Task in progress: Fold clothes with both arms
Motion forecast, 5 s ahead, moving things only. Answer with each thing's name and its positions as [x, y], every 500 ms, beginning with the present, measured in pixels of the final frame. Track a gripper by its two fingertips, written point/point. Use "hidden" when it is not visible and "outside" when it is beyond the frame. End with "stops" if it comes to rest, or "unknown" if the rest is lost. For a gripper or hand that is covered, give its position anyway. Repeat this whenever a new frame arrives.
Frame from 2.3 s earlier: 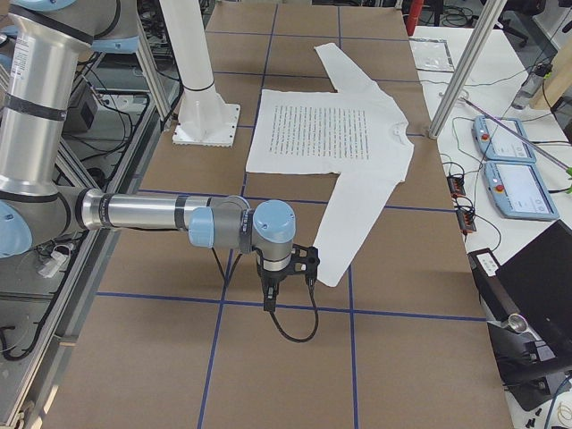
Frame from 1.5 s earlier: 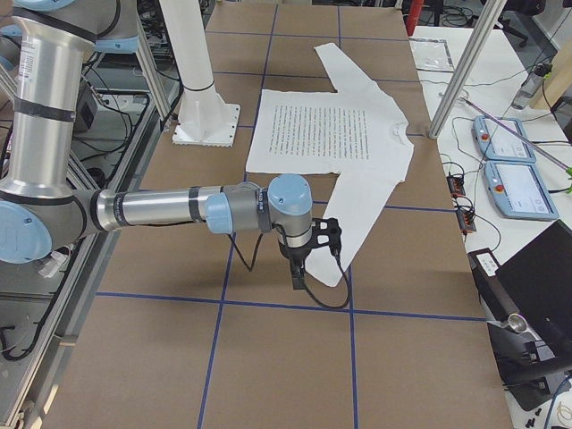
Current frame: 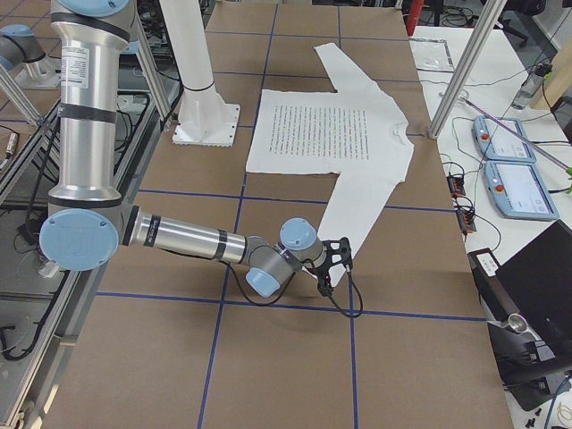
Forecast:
white long-sleeve printed shirt: [343, 145] [343, 145] [343, 145] [343, 144] [343, 144] [343, 141] [342, 137] [340, 132] [338, 128] stops
robot's right gripper: [328, 263]/[331, 289] [330, 269]/[333, 292] [328, 270]/[331, 291] [328, 273]/[330, 288] [332, 271]/[332, 271] [345, 235]/[345, 235] [360, 156]/[360, 156] [366, 98]/[366, 99] [367, 68]/[367, 68] [359, 65]/[359, 65] [359, 66]/[358, 68]

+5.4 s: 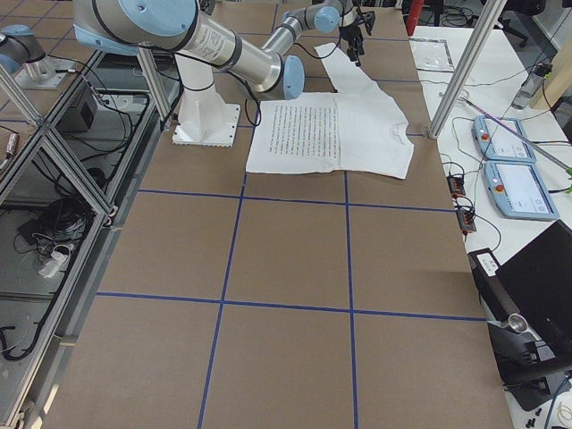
robot's left gripper: outside outside outside/[327, 2] [331, 18]/[321, 25] [321, 34]/[312, 40] [318, 42]/[309, 49] [317, 45]/[311, 50] [316, 47]/[311, 51] [316, 49]/[312, 52] [315, 50]/[315, 50] [333, 37]/[333, 37]
robot's right gripper: [362, 57]/[359, 66] [376, 62]/[373, 75] [385, 92]/[386, 107] [378, 142]/[386, 161] [360, 188]/[369, 211] [345, 207]/[354, 231] stops

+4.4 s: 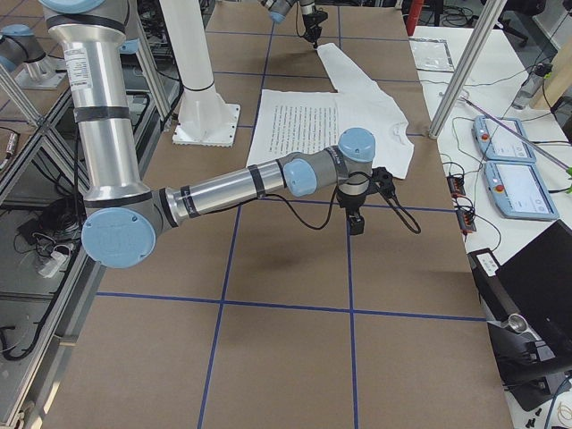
robot's left gripper: [314, 50]/[314, 50] [326, 41]/[326, 41] [352, 27]/[352, 27] [370, 28]/[370, 28] [365, 68]/[365, 68] [347, 113]/[347, 113] [337, 126]/[330, 130] [348, 104]/[337, 114] [358, 69]/[346, 78] [361, 53]/[347, 62] [359, 51]/[345, 59]
robot's right gripper: [343, 208]/[353, 233] [343, 209]/[352, 234] [341, 212]/[350, 237] [342, 214]/[350, 240] [343, 216]/[350, 242] [343, 217]/[350, 243] [344, 215]/[351, 241] [350, 196]/[362, 220] [352, 157]/[361, 177] [350, 135]/[357, 150] [351, 126]/[355, 138]

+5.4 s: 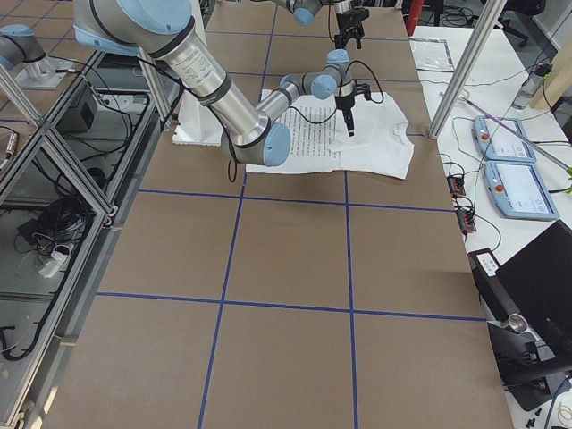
robot's right gripper: [348, 127]/[351, 136] [342, 128]/[344, 135] [342, 130]/[344, 137] [342, 132]/[344, 137] [343, 133]/[345, 137] [345, 136]/[345, 136] [351, 142]/[351, 142] [360, 155]/[360, 155] [365, 164]/[365, 164] [364, 151]/[369, 158] [350, 135]/[355, 150]

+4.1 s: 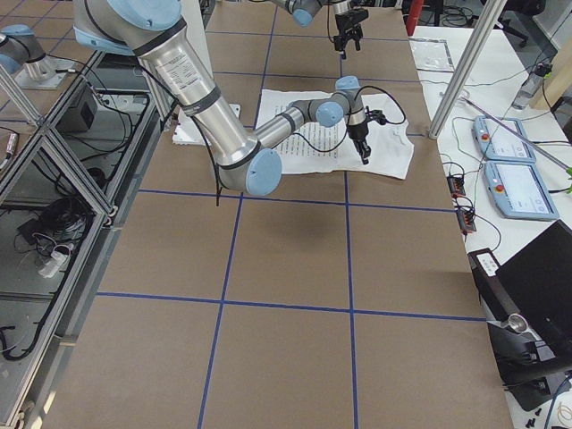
robot's left gripper: [357, 52]/[343, 61] [356, 52]/[343, 60] [346, 46]/[336, 54] [315, 48]/[306, 54] [285, 68]/[279, 73] [271, 84]/[267, 89] [269, 91]/[266, 95] [267, 92]/[265, 96] [265, 94]/[262, 96] [263, 93]/[263, 94] [262, 90]/[262, 90]
robot's right gripper: [365, 164]/[366, 164] [363, 148]/[368, 157] [345, 135]/[349, 150] [298, 134]/[298, 152] [270, 137]/[268, 155] [268, 138]/[266, 156] [269, 138]/[267, 156] [269, 138]/[267, 156] [268, 138]/[266, 156] [267, 138]/[264, 157] [261, 144]/[256, 162]

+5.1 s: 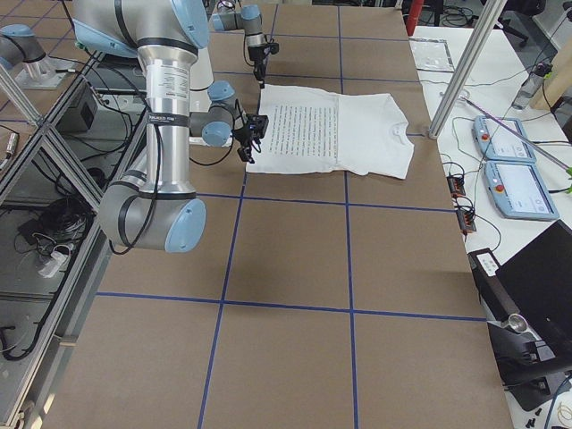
white long-sleeve printed shirt: [331, 132] [331, 132] [331, 132] [331, 132] [331, 132] [323, 129] [315, 126] [317, 127] [326, 130] [333, 133] [336, 133]
robot's left gripper: [262, 90]/[262, 90] [262, 90]/[262, 90] [262, 90]/[262, 90] [262, 90]/[262, 90] [262, 90]/[262, 90] [262, 88]/[262, 88] [255, 65]/[254, 65] [264, 46]/[264, 46] [292, 41]/[292, 41] [303, 55]/[303, 55] [319, 58]/[319, 58]
robot's right gripper: [259, 145]/[254, 163] [254, 156]/[248, 173] [254, 159]/[249, 174] [254, 162]/[250, 173] [253, 162]/[250, 171] [252, 163]/[251, 164] [238, 133]/[238, 133] [250, 114]/[250, 115] [288, 112]/[288, 112] [310, 120]/[310, 120] [313, 120]/[313, 120]

